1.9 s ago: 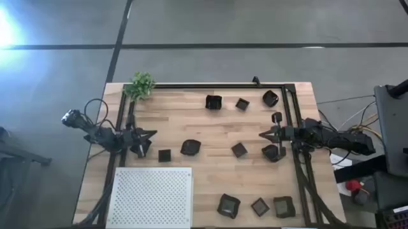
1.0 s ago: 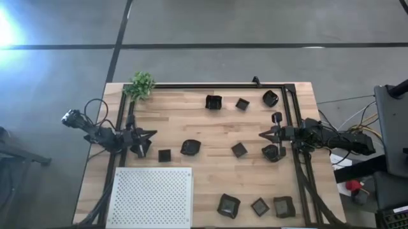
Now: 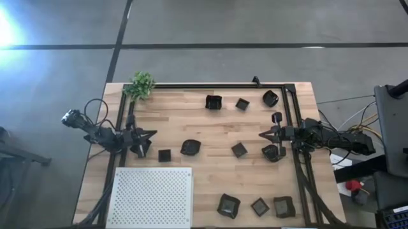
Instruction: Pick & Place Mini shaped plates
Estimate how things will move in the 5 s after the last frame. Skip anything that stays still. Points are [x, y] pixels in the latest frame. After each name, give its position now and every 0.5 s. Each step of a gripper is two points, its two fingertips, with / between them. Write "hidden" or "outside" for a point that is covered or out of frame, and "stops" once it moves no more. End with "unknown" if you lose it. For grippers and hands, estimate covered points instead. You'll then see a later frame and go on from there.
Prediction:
robot's left gripper: [157, 133]/[157, 133] [157, 133]/[157, 133] [157, 133]/[157, 133] [157, 133]/[157, 133] [157, 133]/[157, 133] [157, 133]/[157, 133] [152, 123]/[152, 123] [153, 116]/[153, 116] [154, 117]/[154, 117] [154, 131]/[154, 131] [151, 130]/[151, 130]
robot's right gripper: [259, 135]/[259, 135] [259, 135]/[259, 135] [259, 135]/[259, 135] [261, 122]/[261, 122] [268, 113]/[268, 113] [259, 110]/[259, 110] [254, 106]/[254, 106] stops

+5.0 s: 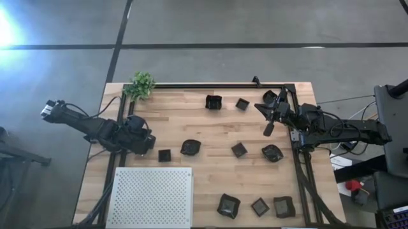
robot's left gripper: [151, 130]/[151, 130] [153, 132]/[153, 132] [151, 135]/[151, 135] [148, 138]/[149, 138] [147, 140]/[150, 141] [148, 143]/[150, 143] [149, 143]/[151, 144] [149, 144]/[151, 145] [149, 145]/[150, 145] [152, 146]/[152, 146] [150, 142]/[150, 142]

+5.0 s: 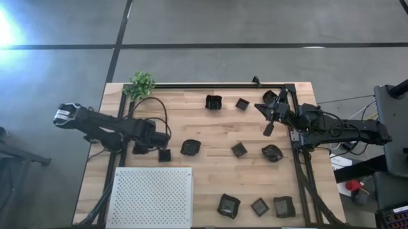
black wavy-edged mini plate: [142, 146] [143, 136] hidden hidden hidden [122, 202] [124, 209] stops
robot's left gripper: [150, 142]/[150, 142] [151, 133]/[151, 133] [156, 133]/[156, 133] [151, 147]/[151, 147] [138, 177]/[138, 177] [130, 207]/[130, 207] [126, 218]/[126, 218] [127, 218]/[127, 218] [125, 219]/[125, 220] [125, 218]/[125, 220] [126, 215]/[126, 217]

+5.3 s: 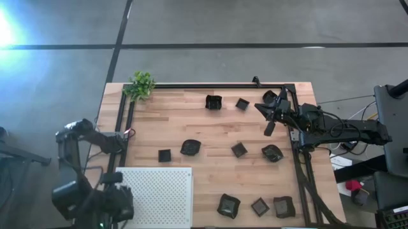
robot's left gripper: [127, 204]/[126, 206] [146, 172]/[146, 174] [157, 139]/[158, 140] [151, 139]/[153, 140] [153, 140]/[154, 140] [153, 142]/[155, 142] [158, 144]/[160, 144] [156, 151]/[158, 151] [157, 151]/[158, 151] [158, 152]/[159, 152] [160, 154]/[162, 153]

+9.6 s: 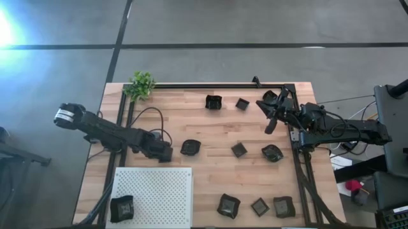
small black square plate: [164, 155] [164, 156] [168, 153] [171, 149] [167, 145] [160, 157] [154, 176] [151, 182] stops
robot's left gripper: [158, 154]/[162, 155] [159, 155]/[161, 155] [164, 154]/[164, 154] [167, 147]/[167, 147] [163, 138]/[163, 138] [159, 152]/[159, 152] [155, 171]/[155, 171] [154, 176]/[154, 176] [151, 177]/[151, 178] stops

